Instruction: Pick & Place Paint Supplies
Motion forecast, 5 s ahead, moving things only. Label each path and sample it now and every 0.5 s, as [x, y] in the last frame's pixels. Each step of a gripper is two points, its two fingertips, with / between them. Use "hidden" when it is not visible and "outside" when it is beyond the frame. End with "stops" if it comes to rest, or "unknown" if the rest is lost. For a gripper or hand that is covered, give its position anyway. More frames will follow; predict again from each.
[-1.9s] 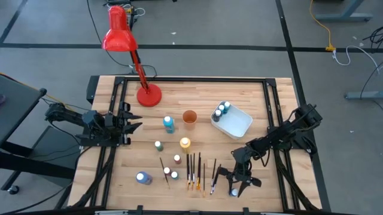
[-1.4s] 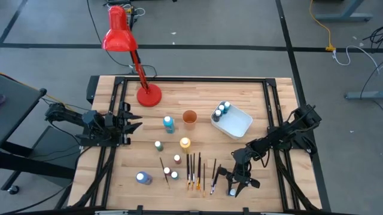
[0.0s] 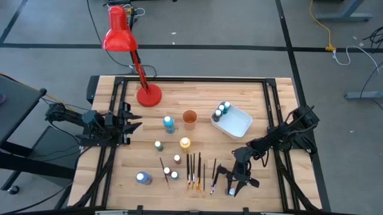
small blue paint bottle: [231, 191] [228, 164] [225, 137] [222, 110] [227, 110] [232, 109] [235, 109] stops
robot's right gripper: [233, 196]/[228, 194] [227, 179]/[223, 176] [213, 121]/[215, 116] [217, 117]/[219, 113] [228, 109]/[232, 106] [234, 105]/[238, 103] [233, 104]/[237, 103] [230, 104]/[234, 102] [231, 103]/[236, 100] [230, 97]/[236, 94] [227, 103]/[227, 103]

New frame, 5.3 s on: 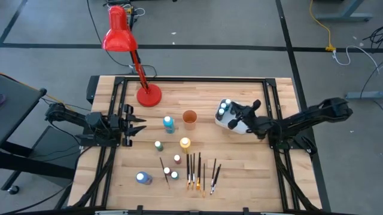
robot's left gripper: [146, 121]/[146, 126] [146, 121]/[146, 126] [146, 121]/[146, 126] [146, 121]/[146, 126] [146, 121]/[146, 126] [146, 121]/[146, 126] [146, 121]/[146, 126] [146, 122]/[146, 127] [148, 129]/[147, 134] [155, 128]/[154, 135] [157, 131]/[157, 138]
robot's right gripper: [232, 103]/[232, 103] [234, 106]/[234, 106] [238, 111]/[238, 111] [240, 110]/[240, 110] [237, 108]/[237, 108] [236, 107]/[236, 107] [235, 101]/[235, 101] [227, 90]/[227, 90] [216, 105]/[216, 105] [214, 111]/[215, 107] [214, 111]/[216, 106]

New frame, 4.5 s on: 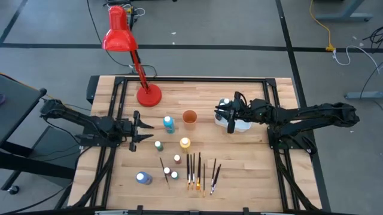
small green paint bottle: [159, 146] [159, 146] [159, 146] [159, 146] [159, 146] [159, 146] [159, 146] [162, 142] [166, 137] [169, 133] [171, 131]
robot's left gripper: [155, 128]/[154, 135] [157, 131]/[157, 138] [158, 133]/[158, 140] [159, 135]/[158, 142] [159, 138]/[158, 145] [159, 139]/[158, 147] [161, 141]/[159, 146] [162, 139]/[161, 144] [164, 133]/[164, 139] [166, 129]/[166, 135] [169, 129]/[168, 135]
robot's right gripper: [214, 111]/[215, 107] [214, 111]/[216, 106] [214, 111]/[215, 107] [214, 111]/[215, 107] [214, 111]/[215, 107] [214, 110]/[215, 105] [214, 110]/[215, 105] [214, 111]/[215, 106] [205, 121]/[205, 113] [182, 125]/[183, 116] [172, 136]/[170, 127]

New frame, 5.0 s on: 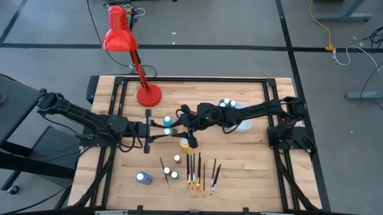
small green paint bottle: [171, 131] [171, 131] [171, 131] [171, 130] [182, 118] [209, 105] [225, 108] [227, 110] stops
robot's left gripper: [169, 129]/[168, 135] [169, 127]/[169, 133] [169, 127]/[169, 133] [168, 125]/[169, 134] [168, 120]/[169, 129] stops
robot's right gripper: [172, 136]/[170, 127] [171, 135]/[169, 128] [171, 135]/[170, 129] [172, 134]/[171, 128] [177, 120]/[178, 114] [214, 109]/[216, 103] [224, 112]/[227, 108] [227, 115]/[230, 111] [226, 113]/[230, 110] [226, 112]/[230, 107] [226, 110]/[231, 105]

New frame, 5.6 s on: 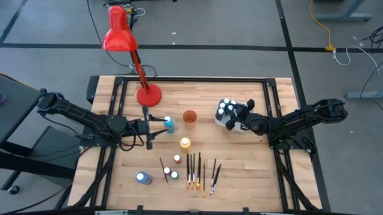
robot's left gripper: [168, 120]/[169, 129] [168, 121]/[169, 129] [168, 120]/[169, 129] [168, 121]/[169, 129] [168, 121]/[169, 129] [168, 121]/[169, 129] [168, 122]/[169, 131] [172, 144]/[169, 152] [177, 154]/[174, 161] stops
robot's right gripper: [226, 107]/[229, 104] [225, 105]/[229, 102] [224, 106]/[228, 102] [224, 106]/[228, 103] [223, 103]/[226, 100] [215, 110]/[216, 105] [197, 133]/[196, 125] [198, 142]/[197, 134] stops

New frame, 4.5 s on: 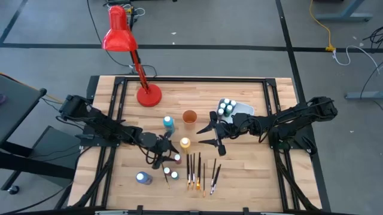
small red paint bottle: [178, 159] [178, 159] [178, 159] [181, 159] [184, 159] [187, 159] [187, 159] [188, 157] [189, 157] [206, 148] [219, 138]
robot's left gripper: [179, 153]/[176, 161] [179, 153]/[176, 162] [181, 156]/[177, 165] [181, 157]/[179, 163] [187, 157]/[184, 163] [190, 155]/[187, 162] stops
robot's right gripper: [198, 142]/[197, 134] [198, 142]/[197, 134] [198, 142]/[197, 134] [198, 142]/[197, 134] [198, 151]/[195, 140] [189, 168]/[184, 159] [187, 163]/[184, 154] [186, 160]/[184, 154] [188, 160]/[186, 155] [202, 157]/[200, 151] [224, 127]/[225, 122]

